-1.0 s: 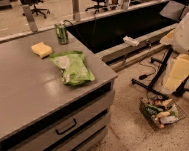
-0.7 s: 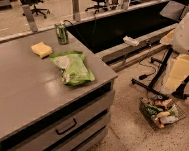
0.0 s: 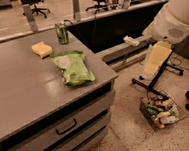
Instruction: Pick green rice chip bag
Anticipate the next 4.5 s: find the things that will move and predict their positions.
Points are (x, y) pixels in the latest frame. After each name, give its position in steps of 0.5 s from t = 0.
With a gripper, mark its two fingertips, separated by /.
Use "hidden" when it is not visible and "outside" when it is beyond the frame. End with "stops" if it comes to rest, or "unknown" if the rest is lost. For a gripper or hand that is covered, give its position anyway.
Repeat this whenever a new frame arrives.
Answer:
green rice chip bag: (73, 68) (73, 68) (73, 68) (73, 68) (73, 68) (73, 68) (74, 69) (71, 68) (69, 68) (71, 62)
robot gripper: (147, 78)/(143, 33) (116, 63)/(118, 29) (89, 57)/(95, 29) (77, 63)/(90, 38) (65, 69)/(84, 46) (57, 75)/(80, 54) (57, 80)/(80, 60) (59, 75)/(75, 62) (62, 70)/(69, 63) (66, 63)/(73, 56)

